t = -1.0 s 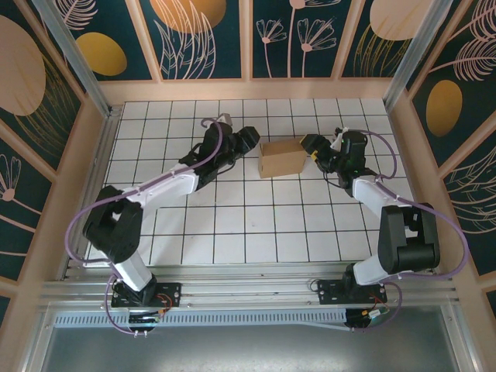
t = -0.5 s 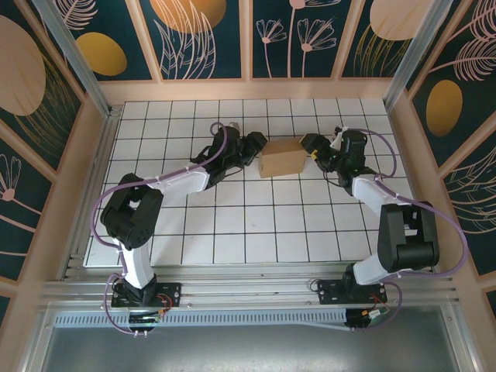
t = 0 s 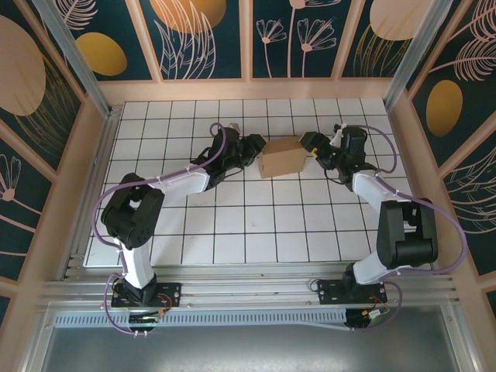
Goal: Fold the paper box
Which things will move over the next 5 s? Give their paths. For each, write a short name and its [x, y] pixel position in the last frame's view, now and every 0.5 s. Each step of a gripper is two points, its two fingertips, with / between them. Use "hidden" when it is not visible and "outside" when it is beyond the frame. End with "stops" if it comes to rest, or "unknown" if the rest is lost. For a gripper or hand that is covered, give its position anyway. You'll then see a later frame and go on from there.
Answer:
brown cardboard box: [282, 157] [285, 157] [286, 157] [286, 158] [286, 158] [287, 158] [287, 158] [284, 161] [274, 172] [274, 172] [268, 147]
robot's left gripper: [260, 149]/[264, 143] [261, 147]/[265, 141] [262, 146]/[266, 140] [262, 145]/[266, 140] [263, 145]/[266, 141] [263, 145]/[265, 144] [263, 146]/[263, 145] [261, 154]/[264, 153] [239, 205]/[248, 203] [240, 175]/[252, 171] [241, 149]/[247, 145]
robot's right gripper: [302, 140]/[312, 151] [313, 130]/[325, 142] [310, 141]/[318, 150] [307, 141]/[316, 153] [307, 143]/[312, 150] [309, 146]/[312, 150] [309, 146]/[312, 148] [309, 152]/[314, 154] [315, 182]/[321, 187] [294, 181]/[302, 187] [287, 151]/[291, 155]

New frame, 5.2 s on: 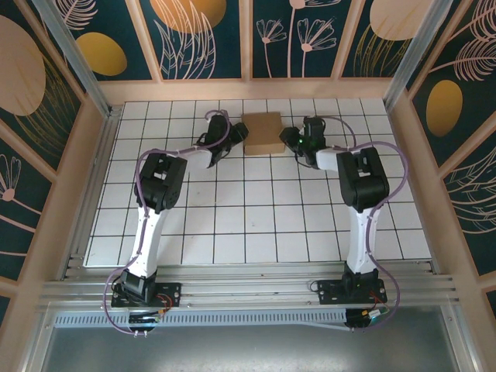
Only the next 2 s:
robot's left gripper: [236, 133]/[244, 128] [199, 111]/[213, 107] [129, 184]/[157, 174] [128, 176]/[155, 169] [131, 172]/[158, 167]
robot's right gripper: [282, 134]/[286, 138] [309, 117]/[323, 122] [338, 162]/[363, 169] [337, 169]/[362, 174] [337, 167]/[363, 172]

